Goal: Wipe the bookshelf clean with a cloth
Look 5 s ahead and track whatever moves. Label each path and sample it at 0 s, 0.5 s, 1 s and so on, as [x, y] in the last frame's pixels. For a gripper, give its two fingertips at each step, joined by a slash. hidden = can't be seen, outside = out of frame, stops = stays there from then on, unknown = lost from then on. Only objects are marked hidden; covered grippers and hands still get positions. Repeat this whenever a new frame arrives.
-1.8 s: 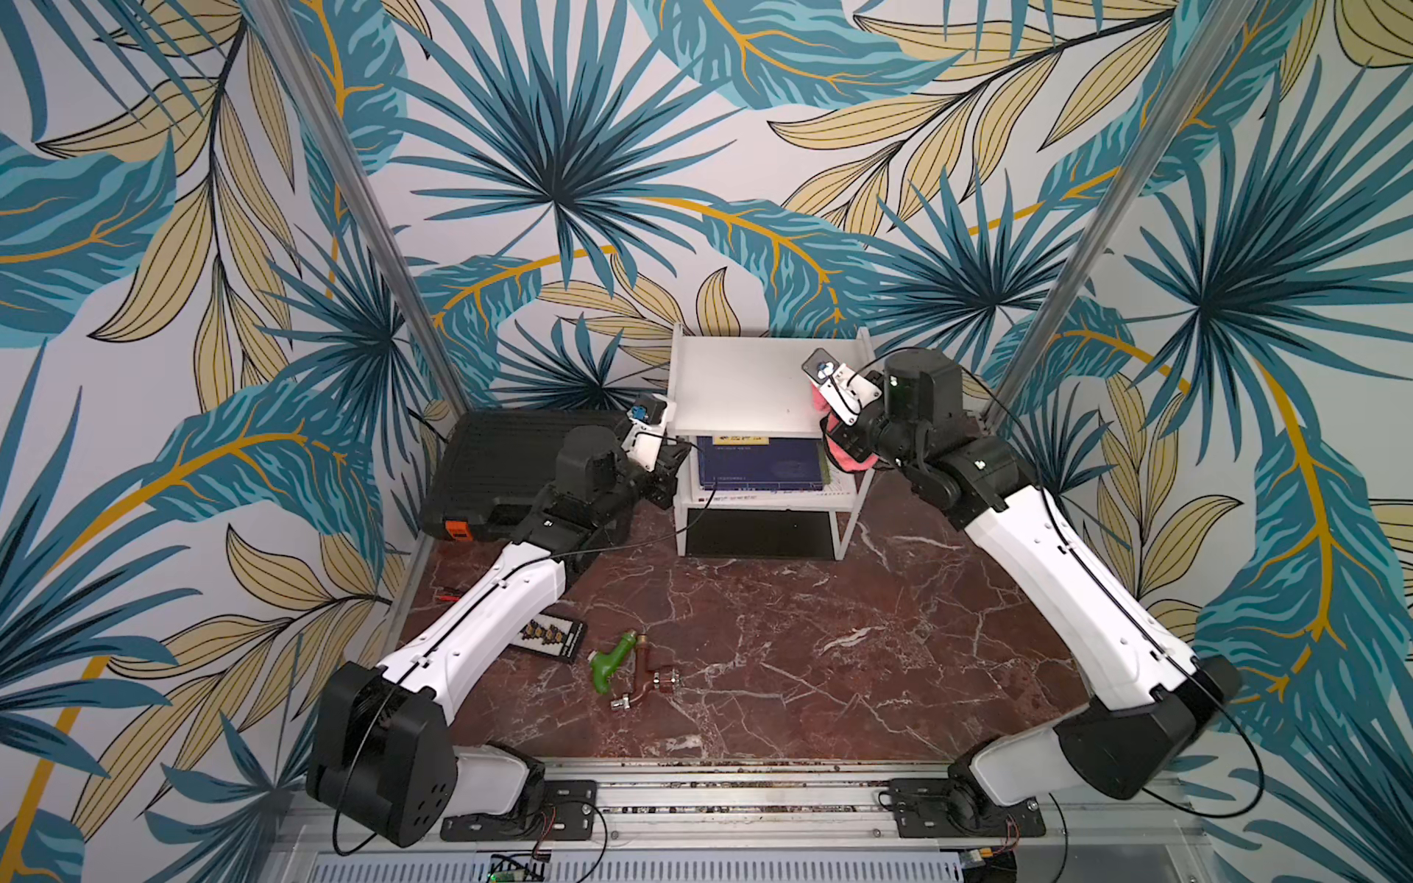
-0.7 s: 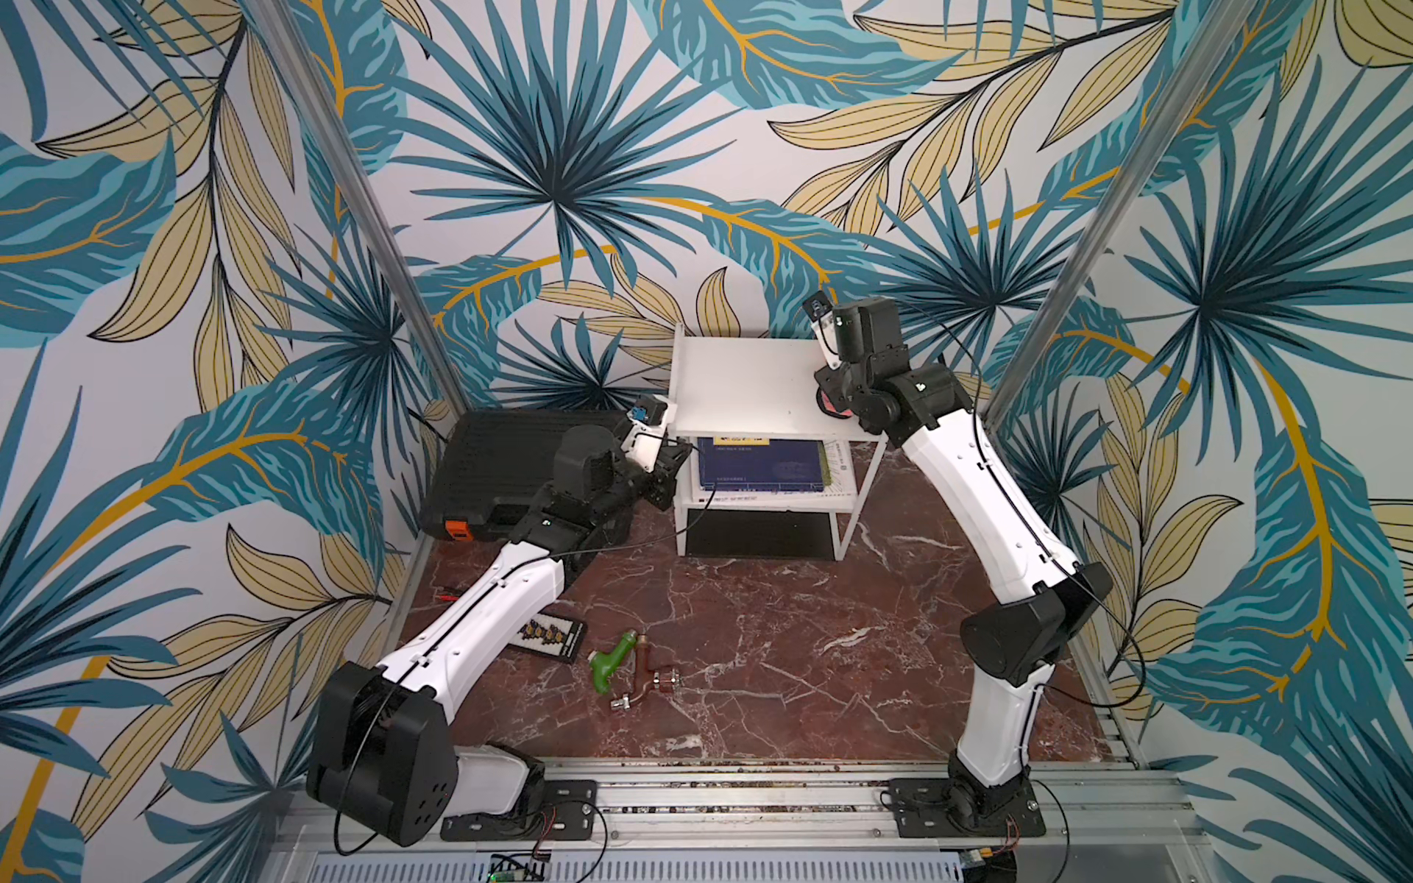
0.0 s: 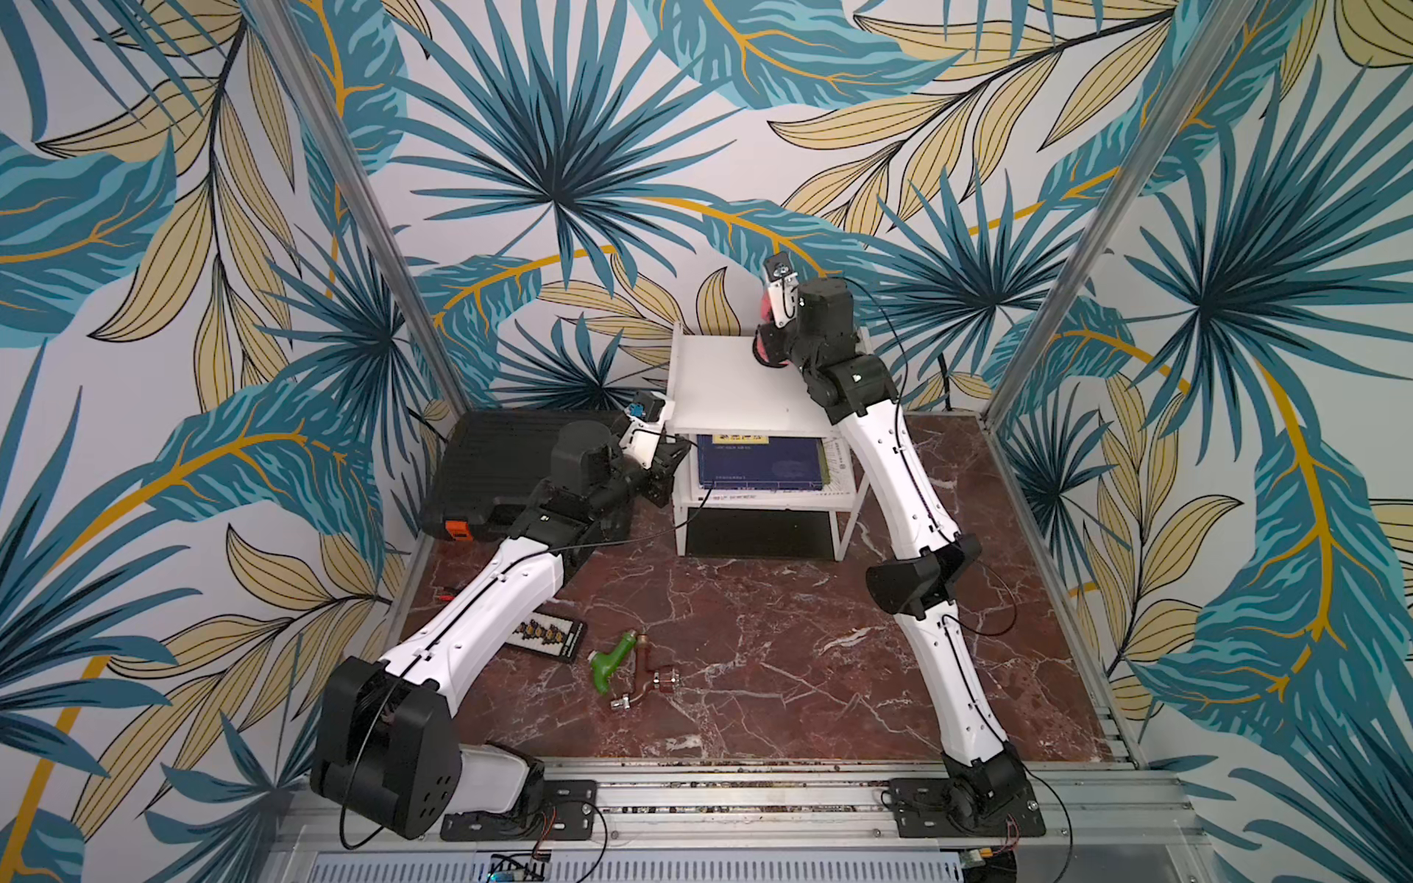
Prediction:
pink cloth: [779, 336] [726, 372] [733, 424] [799, 430] [813, 464] [765, 522] [761, 513] [716, 469] [664, 450] [663, 477] [655, 413]
robot's left gripper: [683, 442]/[687, 444] [683, 442]/[687, 445] [682, 443]/[686, 445] [682, 443]/[685, 445] [637, 455]/[678, 474] [708, 490]/[746, 545] [768, 502]/[798, 554] [663, 488]/[667, 489] [665, 451]/[669, 452] [648, 435]/[651, 435] [640, 445]/[643, 445]
robot's right gripper: [775, 314]/[780, 312] [682, 363]/[686, 358] [698, 429]/[700, 422] [773, 433]/[776, 427] [816, 472]/[819, 466] [750, 510]/[752, 505] [755, 497]/[758, 492] [817, 476]/[854, 469] [851, 451]/[894, 453] [847, 450]/[890, 450] [841, 450]/[884, 448]

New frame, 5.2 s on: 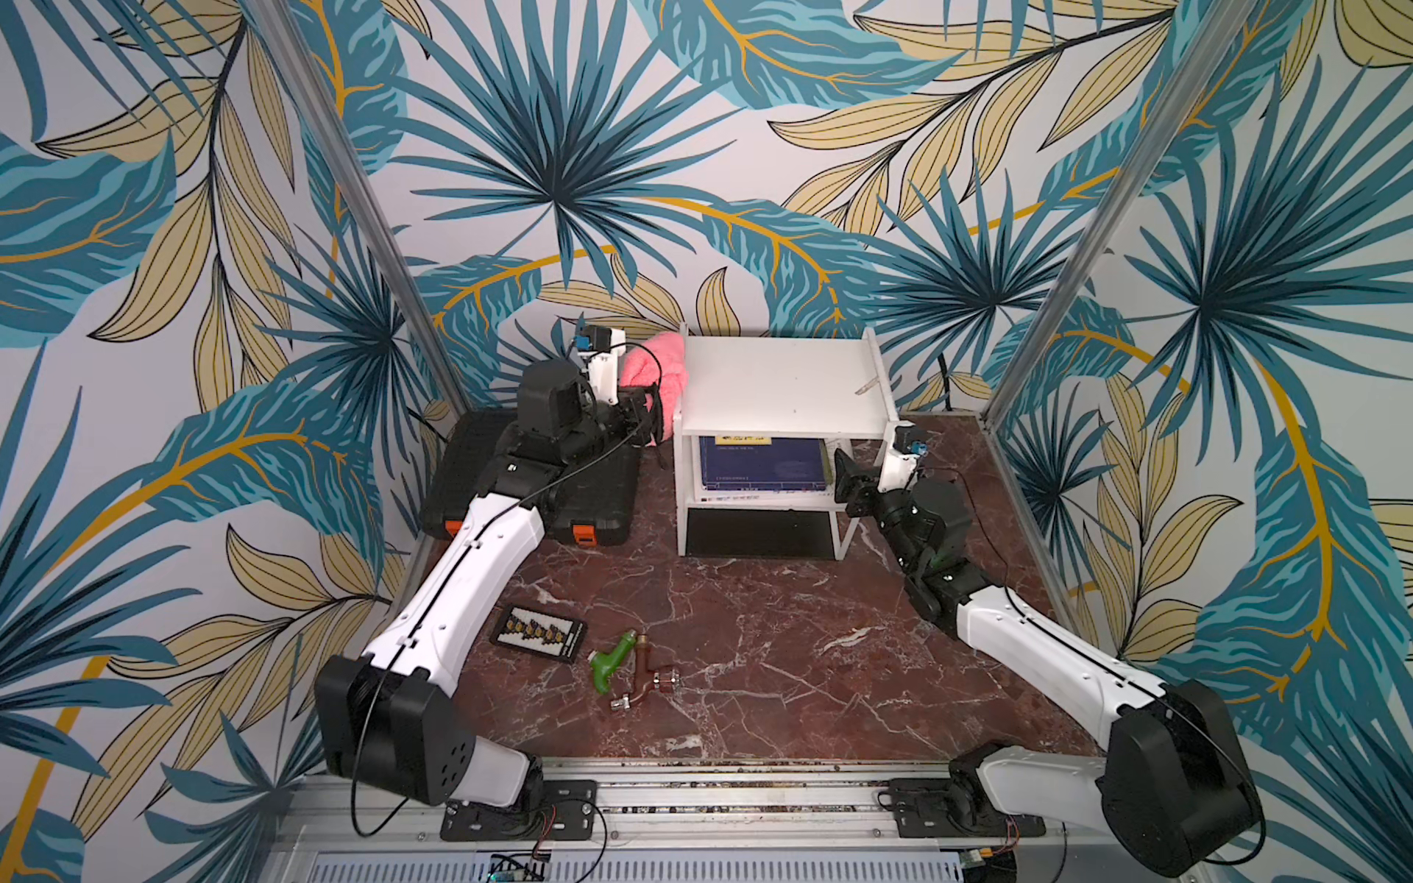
pink cloth: [654, 380] [662, 426] [661, 340] [670, 309] [682, 353] [663, 383] [665, 422] [675, 410] [685, 368] [707, 353] [709, 325]
robot's left gripper: [664, 393]/[667, 393] [671, 431]/[674, 431] [670, 344]/[673, 344] [684, 280]/[687, 281] [680, 357]/[684, 357] [683, 350]/[686, 351] [650, 434]/[653, 435] [653, 518]/[655, 518] [695, 363]/[698, 365] [696, 372]/[700, 374] [719, 347]/[722, 348]

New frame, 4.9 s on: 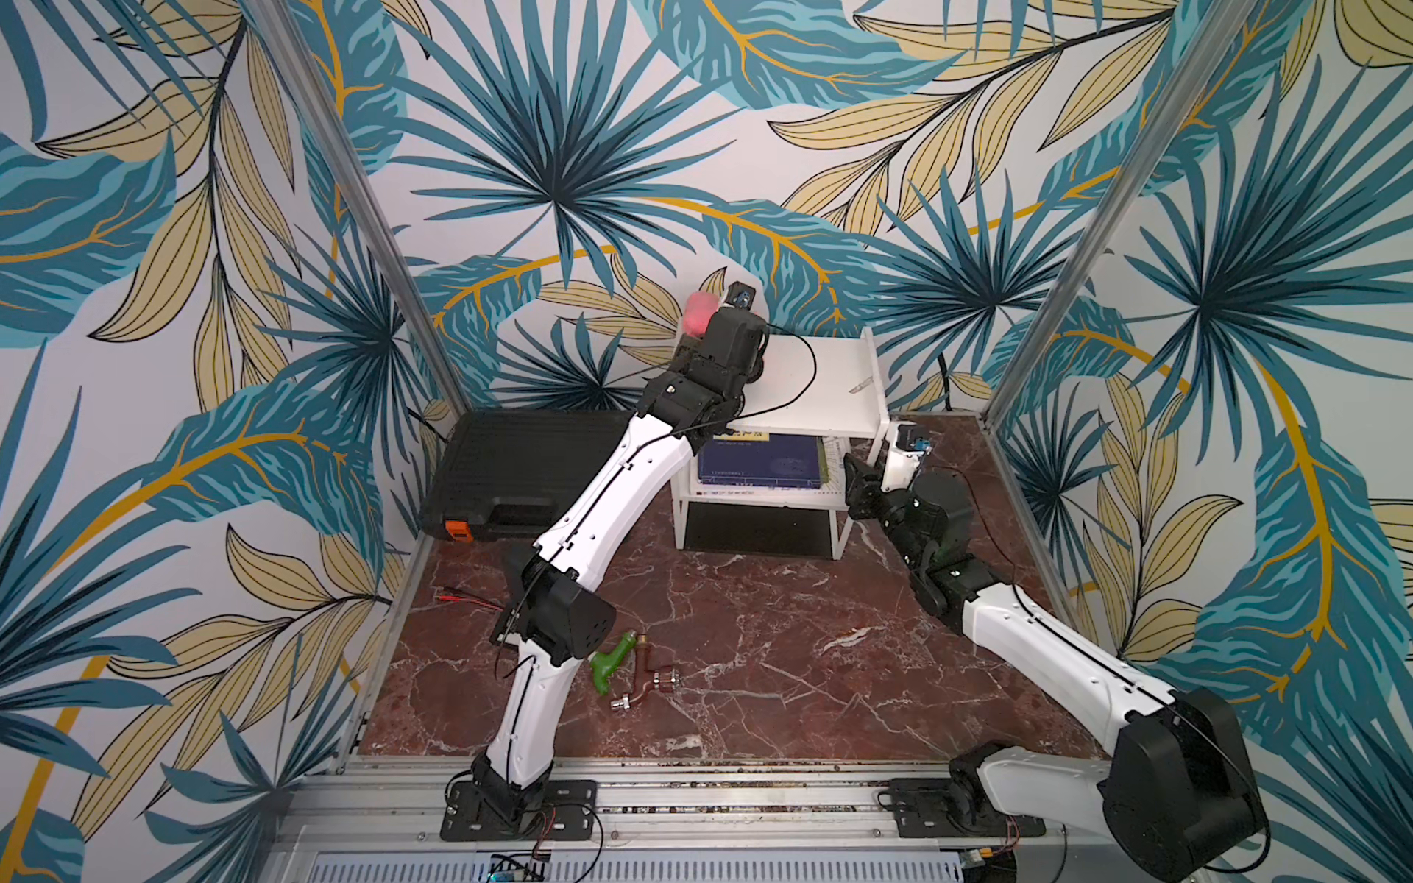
pink cloth: [711, 329] [702, 309] [874, 342] [838, 363] [817, 386] [824, 410] [702, 412] [692, 431] [688, 456] [690, 471] [697, 459]
robot's left gripper: [705, 349]/[708, 350] [696, 330]/[700, 331] [854, 360]/[857, 362] [740, 322]/[744, 323] [731, 384]/[735, 386] [802, 416]/[806, 417] [688, 433]/[692, 434] [672, 440]/[676, 441] [668, 444]/[671, 444] [648, 471]/[652, 471] [650, 449]/[654, 449]

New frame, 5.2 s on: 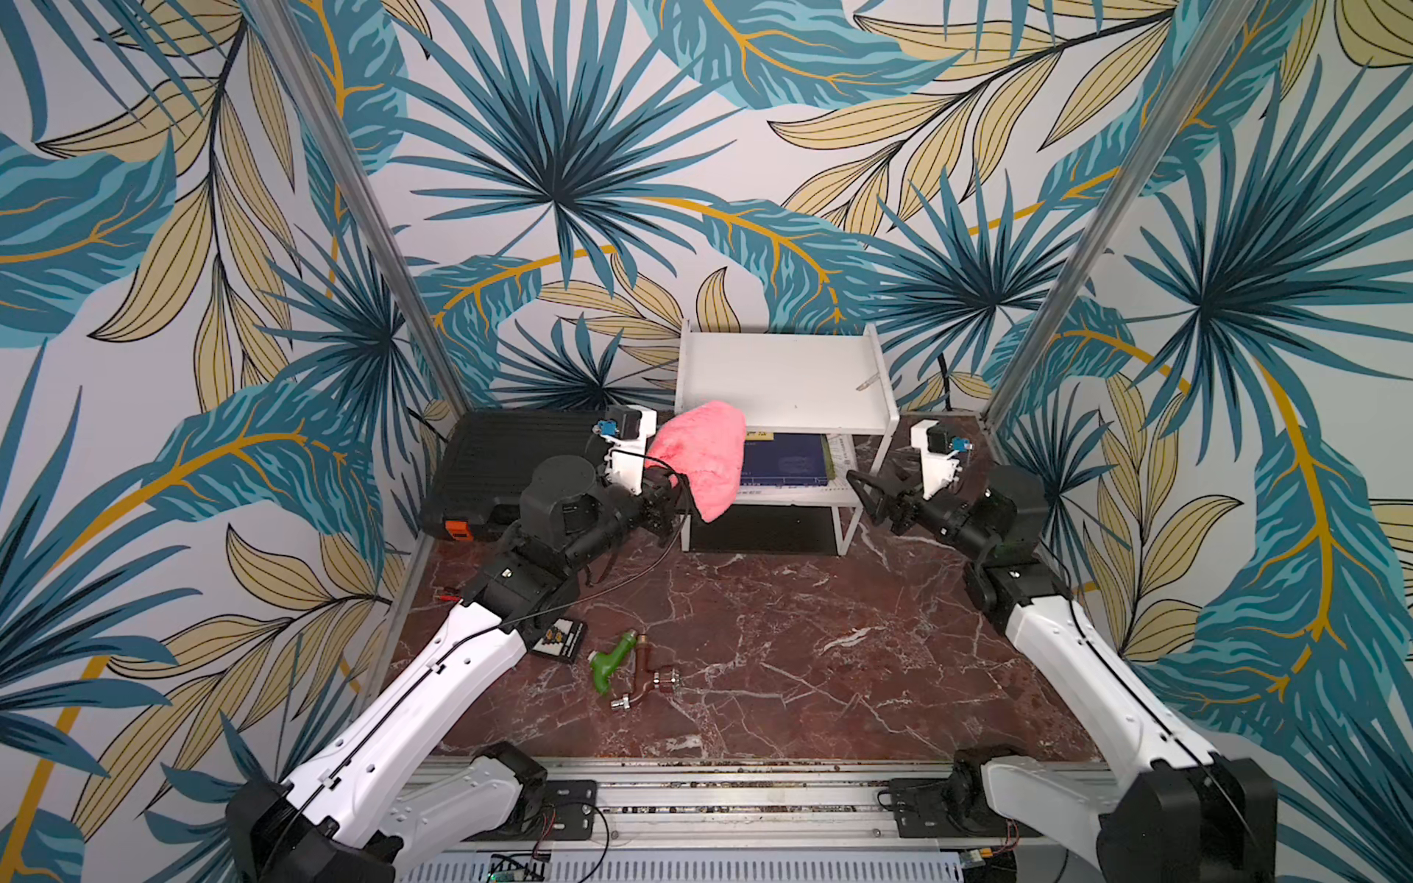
pink cloth: [700, 455] [776, 486] [797, 460] [892, 390] [881, 385] [887, 386] [897, 388] [907, 391] [832, 383] [757, 376] [717, 376]
robot's left gripper: [691, 461]/[694, 462] [780, 493]/[782, 495] [777, 486]/[781, 490] [682, 430]/[726, 445] [642, 401]/[686, 406] [663, 391]/[692, 396] [676, 391]/[691, 395] [677, 390]/[687, 392] [679, 400]/[688, 401] stops
robot's right gripper: [850, 473]/[881, 454] [775, 511]/[786, 469] [759, 462]/[760, 460] [928, 341]/[935, 340] [888, 364]/[894, 364] [886, 325]/[892, 324] [910, 360]/[916, 360] [902, 379]/[907, 379] [783, 377]/[789, 375] [811, 356]/[817, 354] [854, 356]/[860, 355]

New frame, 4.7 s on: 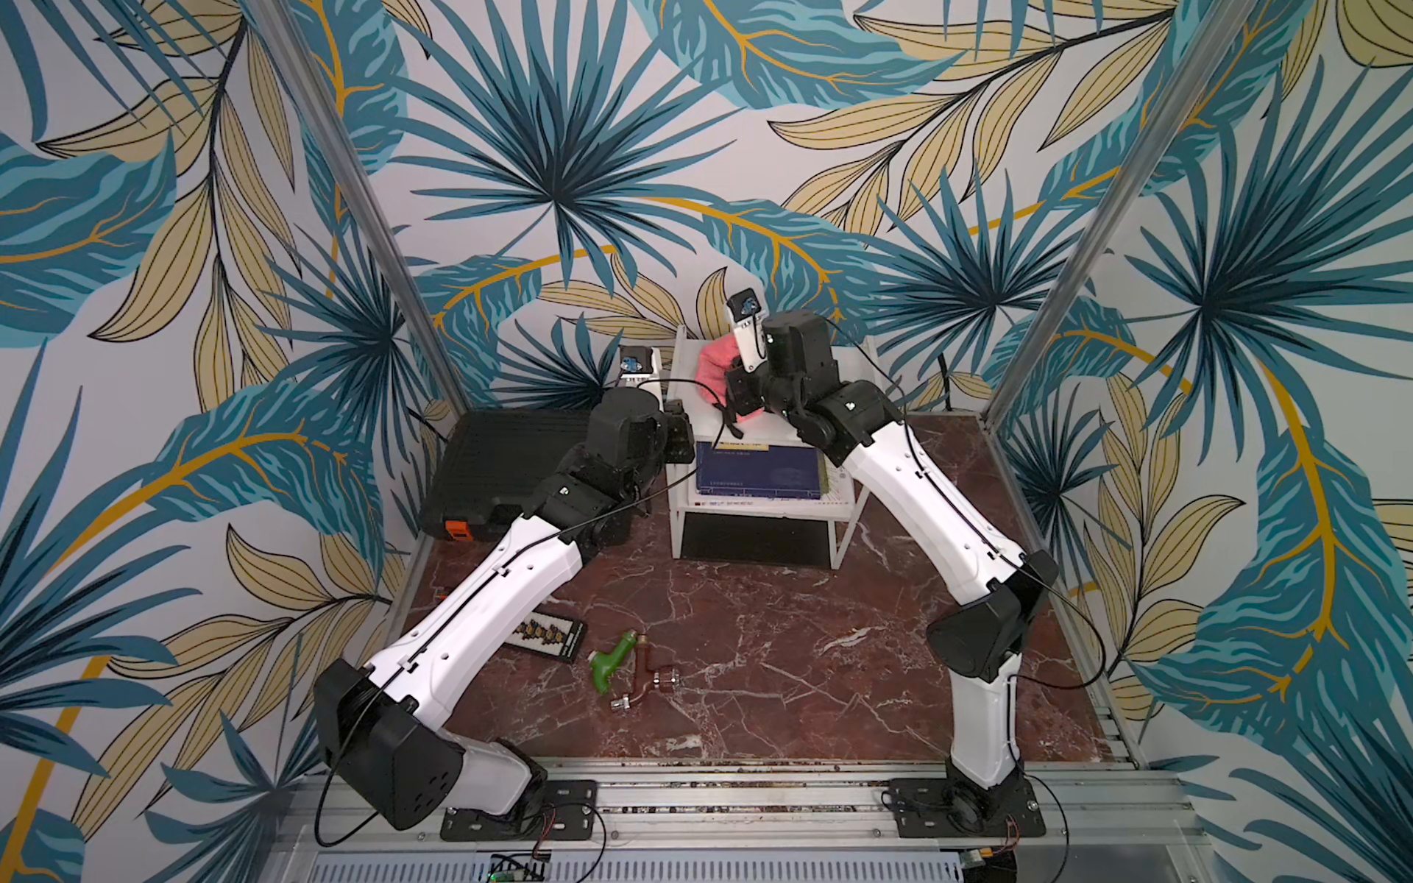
pink cloth: [726, 373] [711, 379] [695, 384] [721, 421] [733, 450] [795, 581] [872, 607] [949, 633] [1017, 624] [1047, 622] [992, 597]
robot's left gripper: [675, 407]/[684, 406] [672, 405]/[680, 405] [674, 405]/[681, 405] [672, 405]/[680, 405] [671, 405]/[679, 404] [673, 405]/[680, 403] [679, 410]/[686, 408] [635, 427]/[678, 417] [482, 499]/[549, 472] [439, 594]/[499, 558] [439, 592]/[495, 553]
robot's right gripper: [738, 361]/[744, 359] [797, 344]/[803, 342] [696, 382]/[700, 378] [723, 407]/[727, 402] [734, 438]/[738, 433] [790, 564]/[794, 560] [927, 606]/[933, 608] [981, 611]/[996, 629] [1000, 563]/[1043, 606] [1054, 565]/[1099, 621] [947, 530]/[980, 569]

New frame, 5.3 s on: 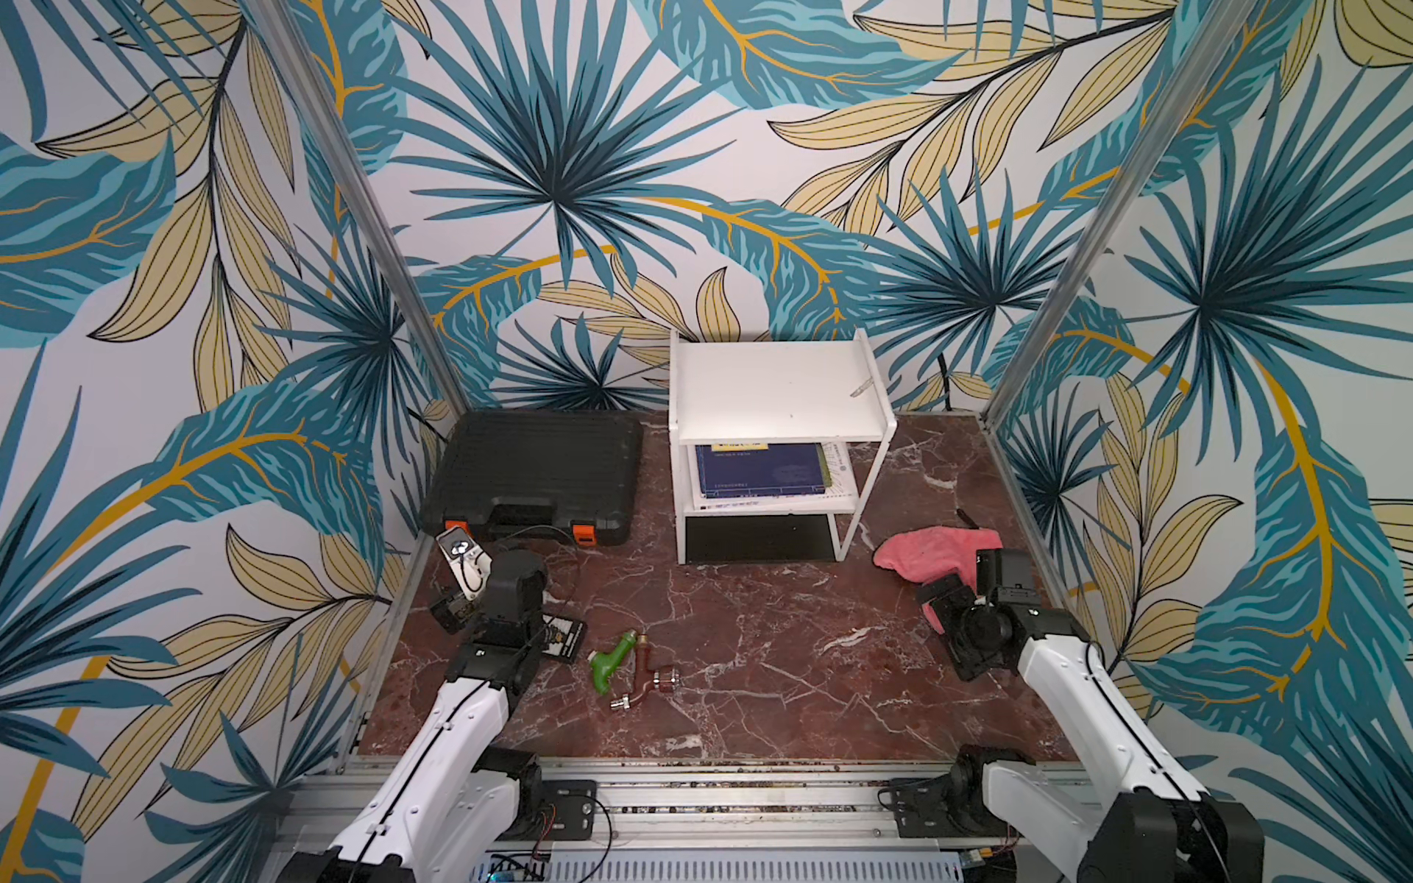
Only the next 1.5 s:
robot's left gripper: [440, 586]/[497, 547] [467, 577]/[525, 551] [528, 529]/[583, 526] [534, 530]/[588, 530]
robot's right gripper: [921, 596]/[948, 649] [933, 568]/[977, 601] [921, 529]/[972, 544] [898, 519]/[952, 527]

